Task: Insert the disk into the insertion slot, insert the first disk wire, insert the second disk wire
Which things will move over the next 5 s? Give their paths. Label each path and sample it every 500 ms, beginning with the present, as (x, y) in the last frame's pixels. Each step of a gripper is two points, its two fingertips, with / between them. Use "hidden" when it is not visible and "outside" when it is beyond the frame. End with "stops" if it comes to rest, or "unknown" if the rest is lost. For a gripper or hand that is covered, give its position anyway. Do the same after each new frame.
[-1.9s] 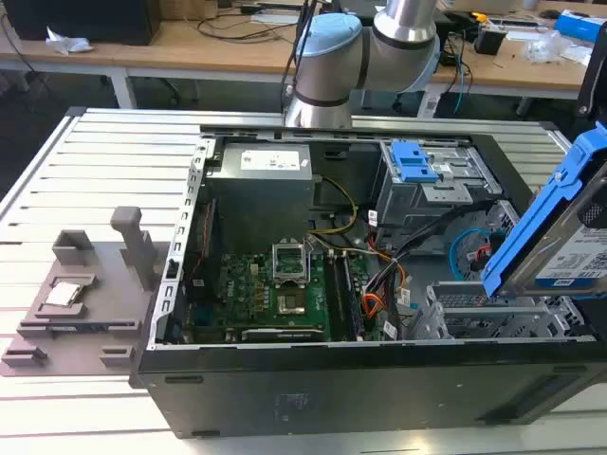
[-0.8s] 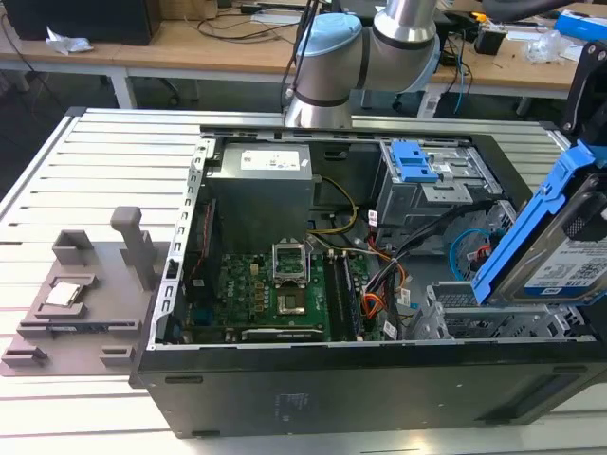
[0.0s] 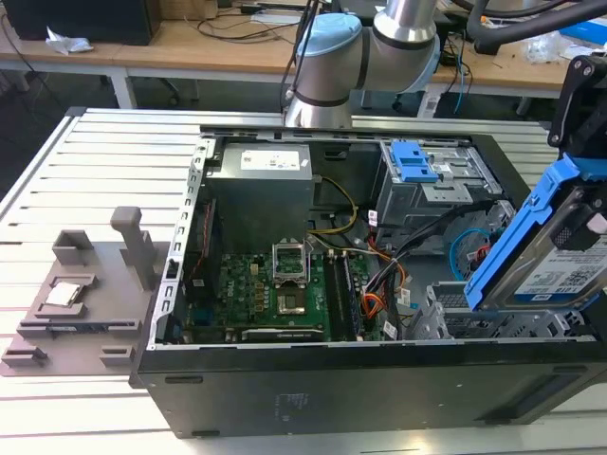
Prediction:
hard disk in blue caddy: (572, 241) (566, 243) (560, 247) (551, 246) (544, 238) (540, 239) (536, 239) (534, 240) (533, 242) (528, 246) (523, 251)
gripper: (545, 213)/(563, 240) (540, 215)/(557, 243) (532, 220)/(549, 247) (526, 219)/(542, 245) (518, 211)/(534, 236) (513, 211)/(528, 236) (509, 213)/(524, 238) (512, 213)/(526, 238) (507, 214)/(522, 239) (502, 219)/(516, 243) (498, 226)/(511, 250)

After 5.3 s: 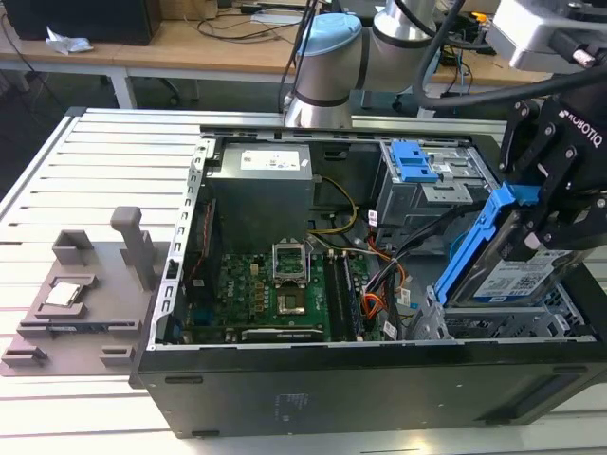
hard disk in blue caddy: (520, 254) (516, 259) (511, 264) (508, 268) (497, 282) (476, 313) (471, 319) stops
gripper: (496, 229)/(509, 253) (492, 235)/(504, 259) (489, 239)/(502, 263) (485, 245)/(497, 269) (484, 247)/(496, 271) (483, 243)/(498, 274) (483, 243)/(498, 274) (488, 256)/(491, 261) (490, 258)/(490, 259) (493, 258)/(493, 259) (503, 260)/(503, 260)

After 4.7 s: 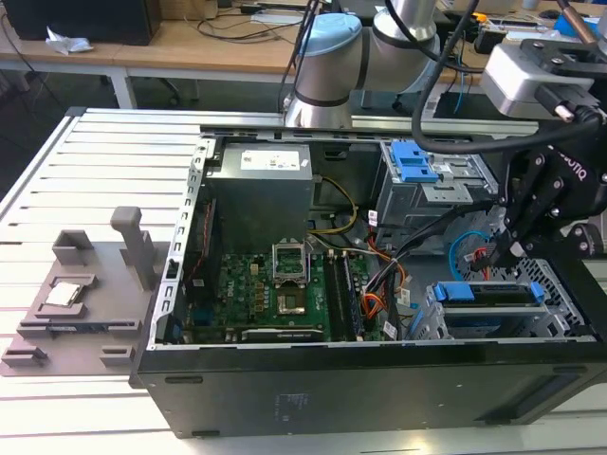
gripper: (498, 258)/(499, 259) (506, 262)/(506, 263) (509, 264)/(509, 265) (509, 264)/(509, 265) (513, 263)/(514, 263) (525, 259)/(526, 260) (530, 256)/(530, 257) (526, 247)/(527, 248) (523, 241)/(523, 241) (520, 237)/(525, 245) (516, 235)/(525, 251)

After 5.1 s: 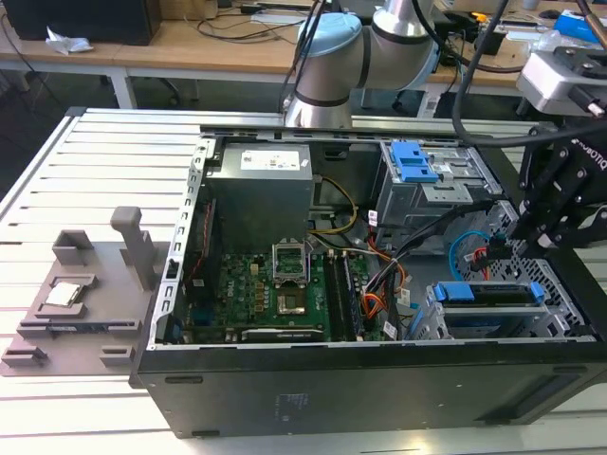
red and orange disk power cable with black plug: (488, 254) (488, 254) (488, 254) (487, 256) (486, 256) (485, 257) (486, 259) (487, 263) (489, 267) (490, 271) (491, 272)
gripper: (515, 237)/(524, 253) (510, 239)/(519, 255) (504, 241)/(512, 257) (499, 249)/(507, 264) (503, 245)/(511, 260) (503, 243)/(511, 258) (505, 248)/(508, 253) (506, 249)/(509, 254) (506, 261)/(509, 266) (513, 271)/(516, 277) (519, 272)/(522, 278)

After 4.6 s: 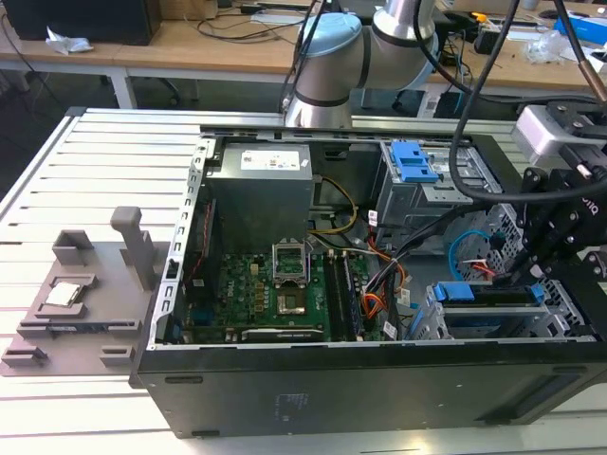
gripper: (514, 271)/(517, 277) (520, 273)/(523, 279) (523, 273)/(526, 279) (521, 274)/(524, 280) (519, 276)/(522, 282) (522, 277)/(525, 283) (522, 277)/(525, 283) (521, 274)/(526, 286) (526, 267)/(532, 279) (520, 262)/(525, 273) (520, 256)/(526, 268)

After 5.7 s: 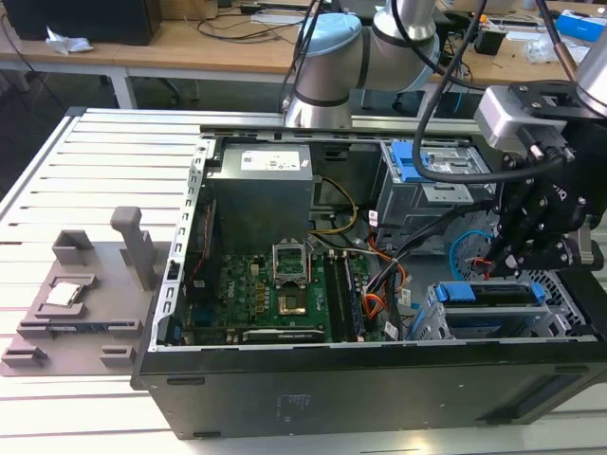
gripper: (490, 258)/(494, 270) (487, 261)/(491, 273) (487, 262)/(490, 271) (488, 265)/(490, 270) (494, 269)/(496, 274) (495, 272)/(497, 277) (497, 273)/(499, 278) (497, 275)/(499, 280) stops

